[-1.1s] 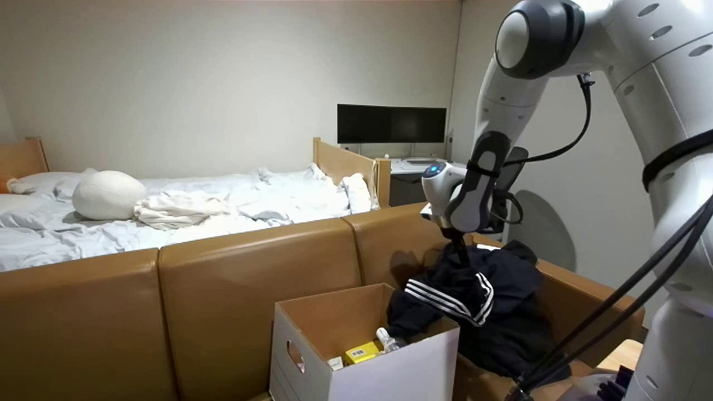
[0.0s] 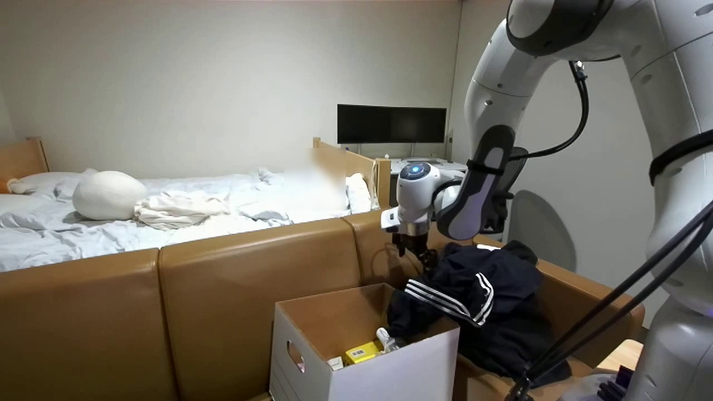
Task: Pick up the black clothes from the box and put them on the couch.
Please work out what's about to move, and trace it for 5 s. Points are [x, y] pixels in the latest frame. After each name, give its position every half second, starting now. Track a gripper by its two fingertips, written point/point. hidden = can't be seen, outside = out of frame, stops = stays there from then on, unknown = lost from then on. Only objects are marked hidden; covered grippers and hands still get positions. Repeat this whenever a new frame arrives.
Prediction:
gripper: [403, 255]/[425, 270] [383, 293]/[410, 303] [380, 292]/[404, 302] [390, 310]/[413, 312] [397, 309]/[419, 313] [404, 314]/[415, 316] [404, 314]/[405, 315] [412, 292]/[413, 293] [436, 257]/[437, 258] [474, 220]/[475, 220] [482, 218]/[483, 221]

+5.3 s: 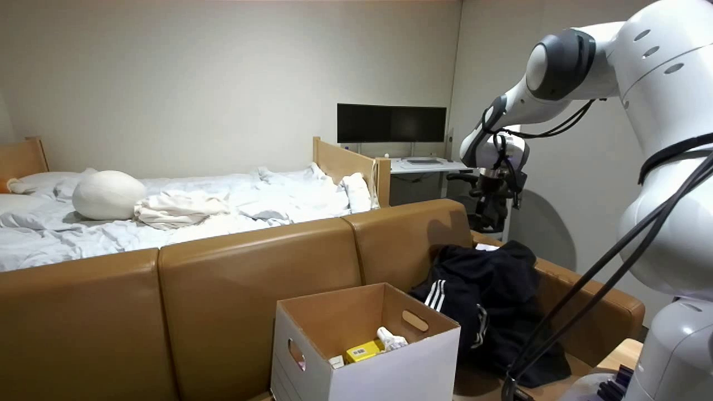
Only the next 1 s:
gripper: [482, 216]/[478, 222] [496, 223]/[485, 227] [494, 231]/[475, 231]

